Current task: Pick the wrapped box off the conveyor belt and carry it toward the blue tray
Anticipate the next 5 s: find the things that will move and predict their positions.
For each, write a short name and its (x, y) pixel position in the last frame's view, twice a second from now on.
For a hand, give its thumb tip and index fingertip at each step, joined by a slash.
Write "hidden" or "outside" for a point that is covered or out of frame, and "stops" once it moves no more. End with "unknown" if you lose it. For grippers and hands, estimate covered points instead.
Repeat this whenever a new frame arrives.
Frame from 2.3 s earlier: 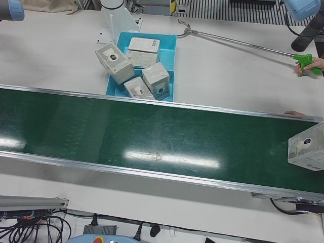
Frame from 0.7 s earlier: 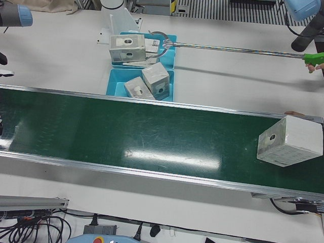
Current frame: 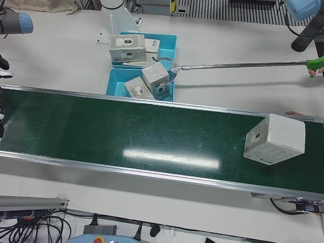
large wrapped white box: (275, 139) (264, 138) (253, 137) (242, 135) (232, 134) (222, 133) (211, 132) (200, 130) (189, 129) (178, 128) (168, 127)
small wrapped white box: (156, 80) (161, 57) (165, 38) (163, 32) (159, 34) stops
small wrapped white box: (139, 92) (139, 92) (139, 92) (139, 92) (139, 92) (137, 92) (135, 92) (135, 92) (142, 81) (149, 65) (157, 50)
metal grabber with green handle: (244, 65) (248, 55) (250, 45) (248, 40) (243, 40) (239, 59) (234, 79) (231, 76) (237, 71) (244, 66) (252, 61)
five-fingered robot hand: (13, 76)/(2, 137) (10, 78)/(1, 137) (10, 74)/(0, 135) (10, 70)/(0, 134) (8, 69)/(0, 133) (8, 71)/(0, 133) (8, 72)/(0, 134) (11, 73)/(1, 135) (16, 74)/(6, 135) (21, 74)/(11, 134) (26, 75)/(16, 134)
human hand on the right: (318, 71)/(310, 73) (320, 69)/(313, 71) (318, 65)/(313, 69) (313, 67)/(307, 70) (304, 72)/(298, 74) (311, 76)/(303, 79) (319, 80)/(309, 83) (307, 72)/(304, 75) (309, 70)/(307, 74) (315, 72)/(312, 75) (322, 73)/(317, 77)

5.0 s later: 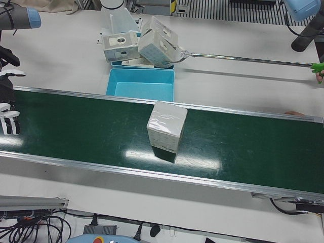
large wrapped white box: (167, 127) (156, 125) (146, 124) (135, 123) (125, 122) (115, 121) (106, 120) (96, 118) (87, 117) (77, 116) (67, 115)
small wrapped white box: (121, 47) (151, 48) (180, 50) (204, 52) (222, 54) (239, 56) (249, 65) (257, 75) (262, 83) stops
small wrapped white box: (160, 34) (191, 36) (222, 38) (248, 40) (265, 42) (282, 43) (288, 59) (292, 78) (294, 91) stops
small wrapped white box: (157, 49) (189, 52) (221, 55) (248, 59) (265, 62) (283, 66) (294, 80) (303, 99) (309, 110) stops
flat white labelled box: hidden hidden hidden (215, 48) (230, 48) (245, 47) (253, 63) (257, 85) (260, 98) stops
flat white printed box: (139, 61) (167, 62) (195, 64) (218, 66) (233, 68) (249, 70) (252, 83) (252, 99) (252, 110) stops
blue plastic tray: (144, 52) (175, 55) (205, 58) (230, 60) (245, 60) (260, 61) (262, 57) (260, 52) (251, 50) (227, 52) (204, 54)
metal grabber with green handle: (252, 60) (277, 59) (301, 57) (316, 56) hidden hidden hidden hidden (302, 22) (282, 35) (262, 47)
five-fingered robot hand: (26, 75)/(17, 134) (23, 74)/(14, 136) (21, 73)/(11, 138) (19, 74)/(9, 139) (20, 78)/(9, 141) (21, 82)/(9, 142) (22, 83)/(10, 143) (22, 82)/(11, 142) (24, 82)/(12, 142) (27, 84)/(16, 143) (30, 85)/(19, 143)
human hand on the left: (292, 115)/(285, 113) (294, 114)/(287, 111) (296, 112)/(290, 109) (298, 105)/(293, 103) (300, 87)/(294, 90) (301, 70)/(295, 77) (299, 61)/(292, 68) (296, 56)/(289, 59) (297, 58)/(289, 59) (304, 75)/(297, 74) (312, 91)/(306, 89)

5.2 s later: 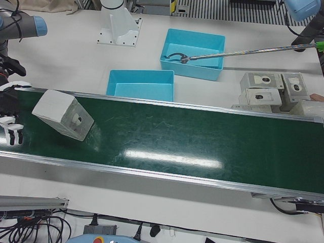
large wrapped white box: (63, 115) (54, 114) (45, 113) (37, 111) (32, 106) (26, 101) (28, 93) (65, 76) (103, 59) (120, 69) (132, 76)
blue plastic tray: (193, 55) (177, 54) (161, 54) (148, 53) stops
metal grabber with green handle: (253, 52) (251, 46) (250, 40) (248, 36) (248, 39) (249, 42) (249, 45) stops
five-fingered robot hand: (32, 86)/(21, 143) (33, 86)/(22, 143) (34, 86)/(23, 143) (33, 85)/(23, 141) (26, 82)/(22, 130) (20, 79)/(22, 119) (20, 74)/(28, 106) (56, 59)/(68, 88) (92, 44)/(108, 69) (107, 32)/(120, 67) (117, 25)/(127, 66)

